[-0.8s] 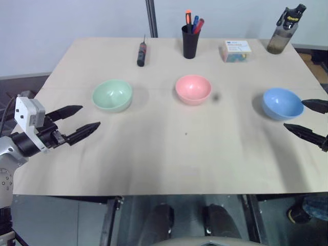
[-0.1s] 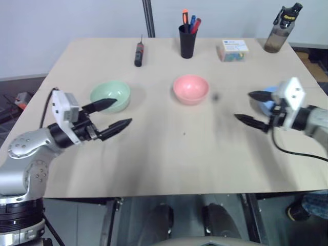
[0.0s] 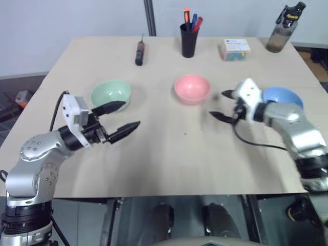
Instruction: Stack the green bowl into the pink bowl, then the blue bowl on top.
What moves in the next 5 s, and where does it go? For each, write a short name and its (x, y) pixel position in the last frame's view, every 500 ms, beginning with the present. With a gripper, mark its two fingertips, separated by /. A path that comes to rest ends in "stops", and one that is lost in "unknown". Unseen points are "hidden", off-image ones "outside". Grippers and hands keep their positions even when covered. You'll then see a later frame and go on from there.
pink bowl: (192, 89) (189, 89) (188, 108) (185, 123) (183, 129) (184, 129) (185, 129) (186, 125) (183, 127) (181, 131) (180, 131)
green bowl: (111, 95) (106, 96) (108, 96) (108, 96) (110, 96) (107, 92) (143, 88) (180, 103) (183, 121) (181, 126) (180, 126)
blue bowl: (282, 103) (278, 101) (280, 102) (280, 102) (281, 102) (283, 102) (282, 101) (283, 101) (283, 101) (284, 101) (240, 88)
left gripper: (126, 103)/(140, 122) (127, 110)/(144, 129) (127, 109)/(145, 127) (129, 106)/(147, 124) (116, 103)/(132, 118) (108, 100)/(117, 109) (146, 103)/(150, 108) (185, 104)/(187, 121) (180, 92)/(186, 118) (161, 91)/(172, 117) (156, 96)/(167, 121)
right gripper: (221, 93)/(209, 112) (188, 97)/(181, 110) (188, 119)/(183, 127) (185, 131)/(183, 147) (190, 108)/(184, 133) (197, 89)/(186, 116) (211, 92)/(198, 116) (233, 100)/(218, 122) (260, 103)/(242, 118) (272, 103)/(263, 110) (233, 98)/(224, 102)

